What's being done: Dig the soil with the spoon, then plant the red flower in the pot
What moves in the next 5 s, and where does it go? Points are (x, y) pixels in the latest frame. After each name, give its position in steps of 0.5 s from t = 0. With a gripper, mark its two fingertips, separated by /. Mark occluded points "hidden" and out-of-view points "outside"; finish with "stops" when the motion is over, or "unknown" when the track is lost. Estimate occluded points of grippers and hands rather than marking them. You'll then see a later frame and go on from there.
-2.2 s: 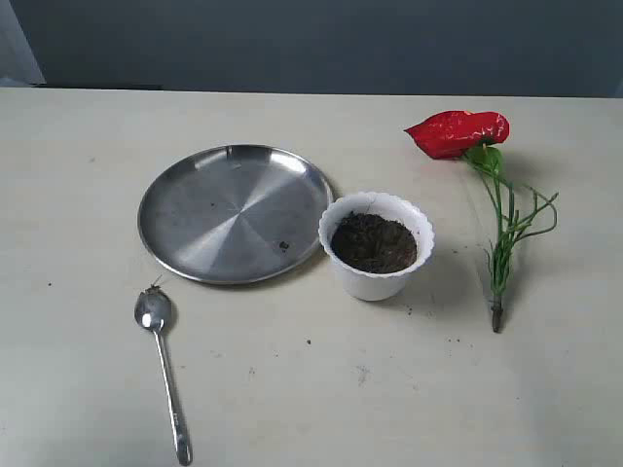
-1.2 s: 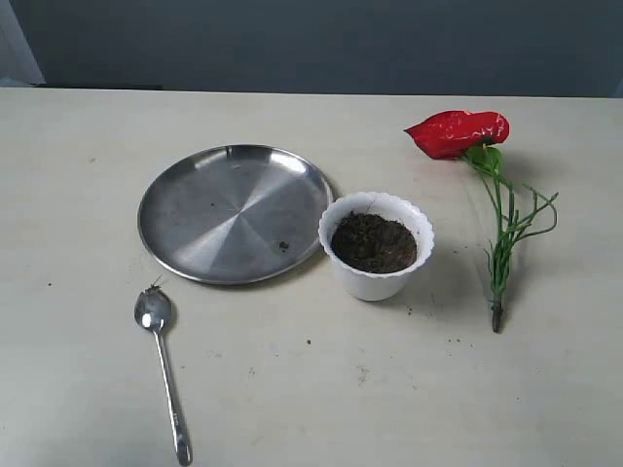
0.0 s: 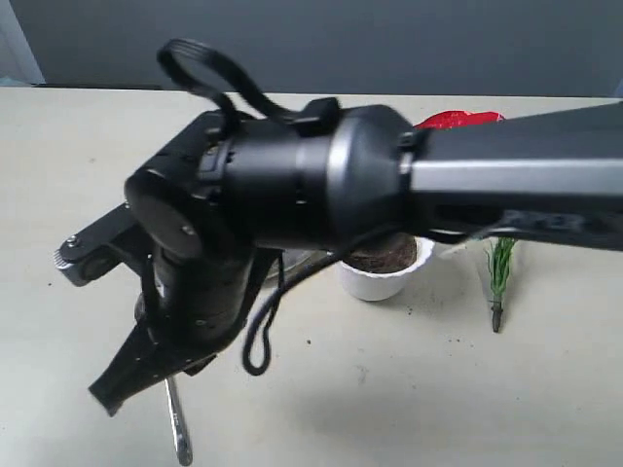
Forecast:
metal spoon: (164, 366) (164, 366) (165, 365) (175, 347) (206, 274) (236, 201) hidden hidden hidden hidden hidden
robot's right gripper: (185, 364)/(197, 352) (131, 399)/(177, 363) (151, 412)/(186, 383) (176, 408)/(184, 399) (181, 398)/(184, 393) (176, 267)/(179, 261) (310, 178)/(311, 172) (476, 218)/(475, 212) (506, 213)/(503, 207) (486, 226)/(484, 221) (489, 216)/(488, 211)

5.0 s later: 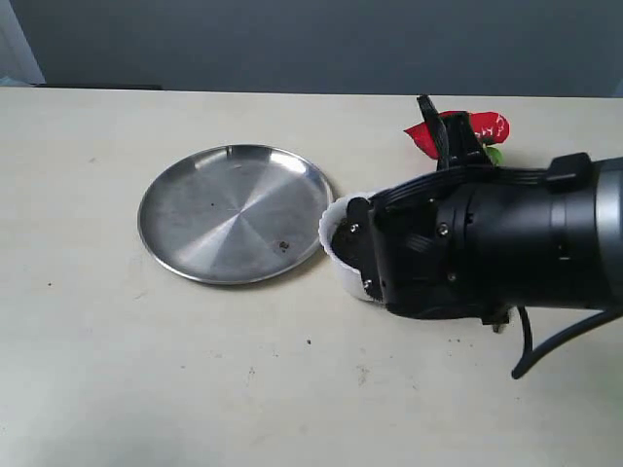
metal spoon: hidden hidden hidden hidden hidden (201, 135) (207, 172) (214, 209) (227, 221) stops
robot's right gripper: (489, 216)/(488, 211) (484, 232)/(482, 227) (480, 233)/(479, 227) (474, 239)/(473, 233) (432, 197)/(433, 192) (213, 154)/(216, 150) (238, 228)/(241, 225) (227, 221)/(237, 214) (238, 214)/(254, 201) (316, 113)/(337, 98) (472, 119)/(498, 111)

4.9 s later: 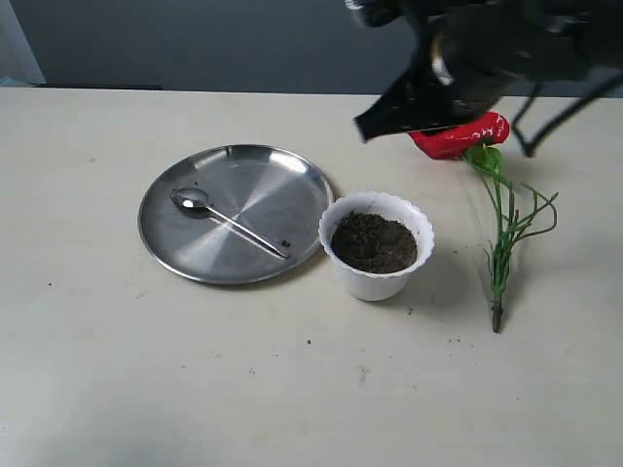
red flower with green stems: (489, 197) (489, 197) (489, 197) (489, 197) (492, 203) (495, 209) (452, 169) (408, 129) (368, 102) (358, 113) (369, 110)
robot's right gripper: (424, 120)/(448, 108) (487, 159)/(523, 156) (462, 187)/(509, 182) (468, 197)/(514, 192) (473, 216)/(495, 213) (491, 211)/(495, 209) (471, 10)/(476, 8) outside (370, 97)/(375, 94) (354, 117)/(358, 114) (365, 114)/(369, 111)

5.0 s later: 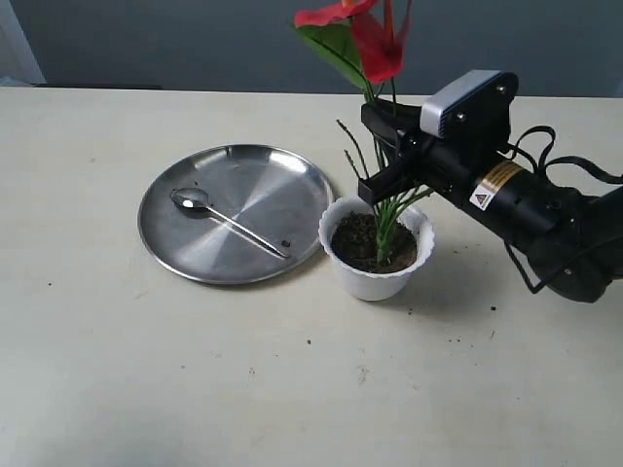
red flower with green stems: (370, 110) (358, 113) (354, 116) (348, 139) (341, 170) (338, 176) (337, 158) (339, 144) (355, 150) (363, 156) (360, 156)
white pot of soil: (376, 245) (376, 245) (376, 245) (395, 267) (421, 297) (426, 305) (414, 295) (403, 285) (404, 286) (414, 293) (414, 293)
robot's right gripper: (366, 115)/(370, 112) (344, 132)/(348, 129) (346, 138)/(350, 135) (347, 144)/(351, 141) (347, 198)/(351, 195) (343, 190)/(346, 187) (335, 161)/(339, 158) (332, 160)/(336, 156) (359, 166)/(363, 163) (362, 177)/(366, 174) (363, 179)/(373, 171)

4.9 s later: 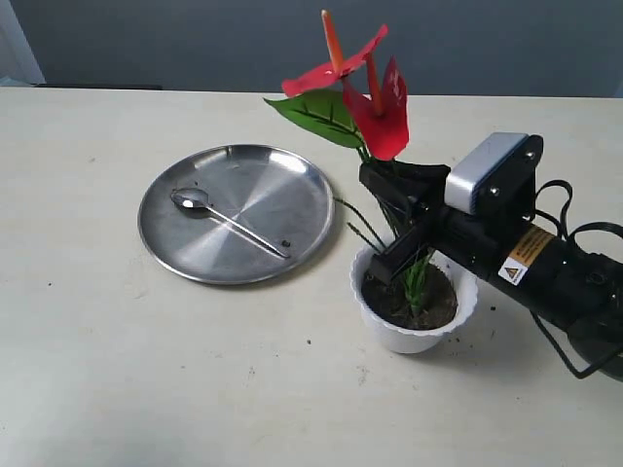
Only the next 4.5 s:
red flower with green stems: (365, 154) (326, 171) stops
robot's right gripper: (365, 175)/(370, 170) (358, 202)/(374, 189) (383, 179)/(401, 167) (458, 176)/(479, 164) outside/(614, 120) outside outside outside stops

